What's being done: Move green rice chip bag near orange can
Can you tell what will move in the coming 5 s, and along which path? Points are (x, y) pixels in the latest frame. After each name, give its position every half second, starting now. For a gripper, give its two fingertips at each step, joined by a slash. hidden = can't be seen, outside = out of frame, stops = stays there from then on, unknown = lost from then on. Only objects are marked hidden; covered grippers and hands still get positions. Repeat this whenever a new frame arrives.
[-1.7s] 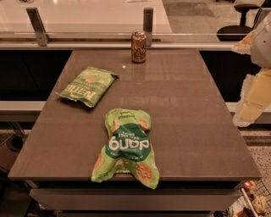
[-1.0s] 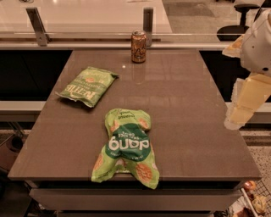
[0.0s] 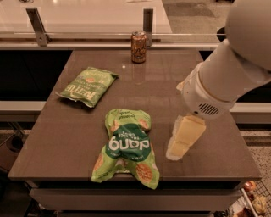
green dang rice chip bag: (127, 146) (127, 146) (127, 146) (128, 145) (128, 144) (127, 142) (125, 141) (123, 140) (120, 138) (115, 132) (114, 123)
robot gripper: (171, 157)/(177, 87) (154, 172)/(166, 101) (138, 177)/(155, 108) (123, 179)/(145, 111) (109, 180)/(134, 114) (108, 178)/(131, 117) (109, 175)/(127, 130) (109, 172)/(123, 142) (109, 166)/(120, 145) (109, 157)/(117, 143) (111, 145)/(118, 132)

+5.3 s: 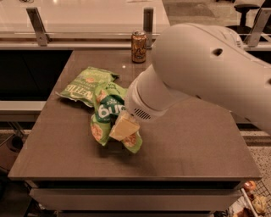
green dang rice chip bag: (116, 116) (127, 102) (139, 78) (143, 64) (143, 58) (149, 51) (158, 47) (167, 43) (172, 39) stops
robot gripper: (113, 136)/(119, 125) (127, 114)/(131, 103) (139, 86)/(143, 77) (143, 72)/(147, 63) (143, 65)/(146, 56) (148, 57)/(151, 49) (156, 53)/(159, 45) (165, 49)/(167, 42) (171, 43)/(173, 36) stops

